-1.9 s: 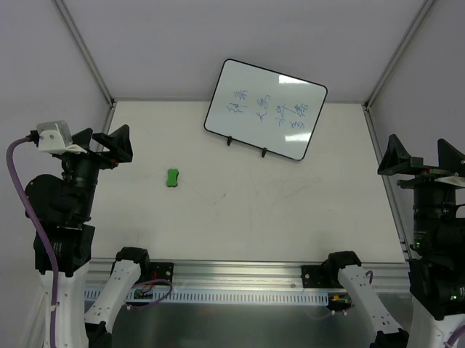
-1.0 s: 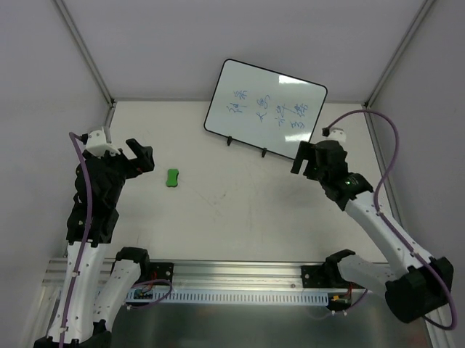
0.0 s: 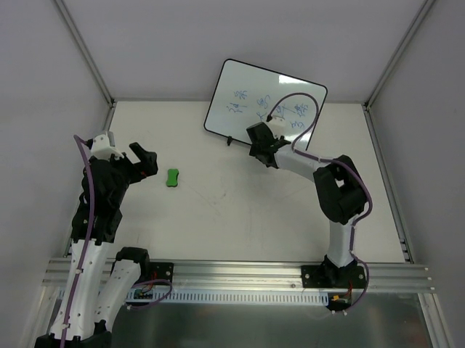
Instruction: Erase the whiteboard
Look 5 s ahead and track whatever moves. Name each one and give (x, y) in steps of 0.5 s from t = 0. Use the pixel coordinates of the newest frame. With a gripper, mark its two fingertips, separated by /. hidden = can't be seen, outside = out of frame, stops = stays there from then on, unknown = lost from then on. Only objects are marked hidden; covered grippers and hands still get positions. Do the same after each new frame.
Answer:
whiteboard with black frame: (265, 109) (265, 109) (265, 110) (266, 115) (252, 147) (247, 158) stops
robot's left gripper: (129, 160)/(155, 152) (131, 163)/(157, 155) (131, 165)/(157, 157) (132, 166)/(157, 159) (134, 168)/(159, 161) (136, 172)/(160, 164) (138, 173)/(162, 164) (149, 174)/(172, 165) (157, 174)/(175, 169) (164, 181)/(180, 177) (165, 181)/(178, 178)
robot's right gripper: (259, 150)/(270, 154) (263, 152)/(270, 155) (265, 152)/(267, 153) (263, 159)/(266, 160) (256, 197)/(259, 198) (249, 208)/(255, 209) (235, 203)/(259, 200) (268, 174)/(293, 172) (283, 182)/(308, 181) (288, 182)/(314, 183) (290, 183)/(316, 185)

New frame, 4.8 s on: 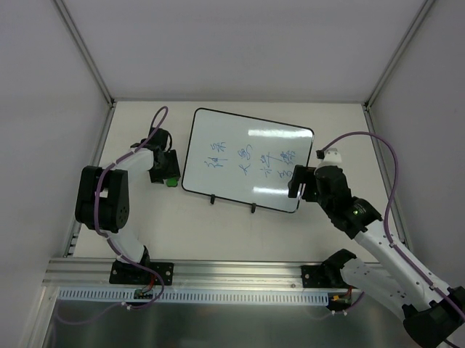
green eraser: (172, 178) (172, 178) (171, 174) (170, 166) (175, 161) (190, 159) (202, 153) (213, 148) (222, 155) (216, 160) (213, 165)
robot's left gripper: (165, 181)/(178, 178) (167, 178)/(177, 176) (169, 179)/(176, 177) (166, 169)/(173, 167) (172, 159)/(179, 159) (189, 158)/(196, 159) (201, 148)/(208, 149) (212, 143)/(218, 145) (224, 149)/(231, 151) (199, 153)/(205, 153) (219, 160)/(225, 161)
robot's right gripper: (290, 183)/(316, 185) (290, 184)/(316, 186) (290, 185)/(316, 188) (305, 174)/(330, 177) (310, 150)/(324, 152) (302, 151)/(307, 152) (302, 152)/(304, 152) (302, 154)/(304, 154) stops

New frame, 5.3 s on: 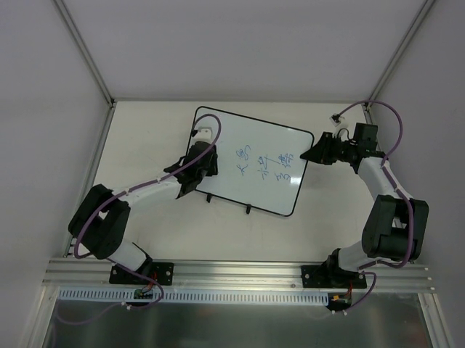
green eraser: (211, 167) (198, 165) (221, 158) (236, 155) (253, 163) (246, 162) (235, 154) (241, 154) (239, 159) (238, 164) (256, 180)
robot's left gripper: (208, 162)/(215, 162) (195, 162)/(201, 161) (233, 156)/(240, 157) (211, 138)/(218, 139) (247, 152)/(253, 155) (241, 157)/(247, 159) (231, 153)/(237, 154) (250, 149)/(256, 152) (251, 152)/(257, 156) (237, 159)/(243, 161) (255, 174)/(261, 177)

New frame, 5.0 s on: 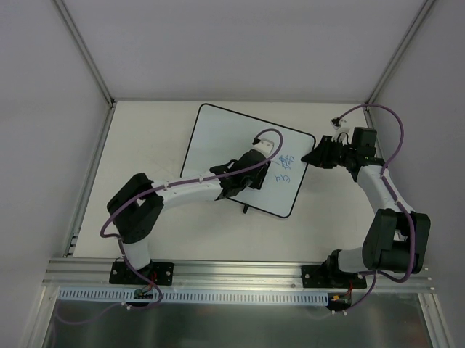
green eraser: (256, 181) (234, 173) (246, 167) (276, 175) (260, 158) (263, 159) (279, 180) (257, 178) (248, 181) (247, 182) (252, 180)
robot's left gripper: (255, 174)/(261, 177) (222, 167)/(228, 168) (241, 160)/(247, 162) (281, 169)/(287, 173) (251, 147)/(257, 150) (264, 152)/(269, 155) (282, 173)/(287, 177) (250, 173)/(256, 176) (243, 177)/(249, 180) (242, 177)/(248, 180) (244, 170)/(250, 173)
robot's right gripper: (305, 158)/(307, 158) (304, 158)/(306, 159) (305, 159)/(307, 159) (305, 158)/(307, 158) (305, 157)/(307, 157) (307, 159)/(310, 159) (309, 158)/(310, 158) (307, 157)/(307, 157) (304, 153)/(320, 153) (300, 158)/(305, 158) (300, 162)/(300, 162)

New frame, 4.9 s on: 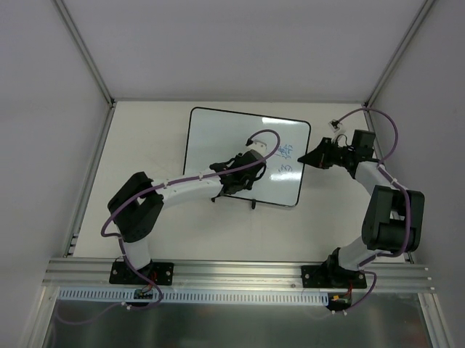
green eraser: (248, 181) (268, 177) (265, 170) (261, 164) (275, 164) (268, 155) (281, 166) (283, 171) (273, 149) (277, 161) (282, 163)
robot's left gripper: (242, 175)/(248, 178) (259, 165)/(266, 168) (270, 178)/(276, 181) (253, 158)/(260, 160) (274, 156)/(280, 159) (262, 143)/(268, 146) (282, 153)/(286, 159) (284, 160)/(287, 165) (271, 137)/(276, 142) (278, 150)/(281, 157) (280, 155)/(282, 161)

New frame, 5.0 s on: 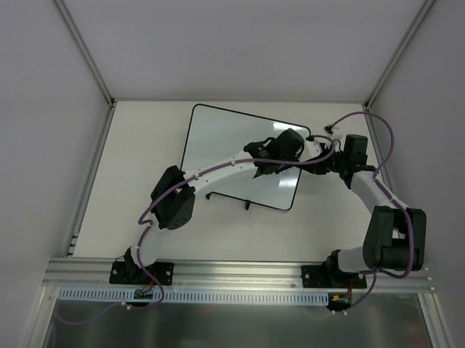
green eraser: (282, 163) (283, 155) (291, 167) (273, 172) (282, 175) (285, 176) (275, 151) (284, 163) (288, 171) (282, 174) (267, 173)
robot's left gripper: (280, 155)/(282, 161) (280, 142)/(284, 146) (289, 161)/(293, 166) (268, 167)/(273, 170) (276, 169)/(282, 172) (279, 172)/(284, 176) (266, 133)/(272, 136) (275, 138)/(280, 142) (286, 162)/(289, 167) (282, 169)/(286, 174) (269, 178)/(274, 183)

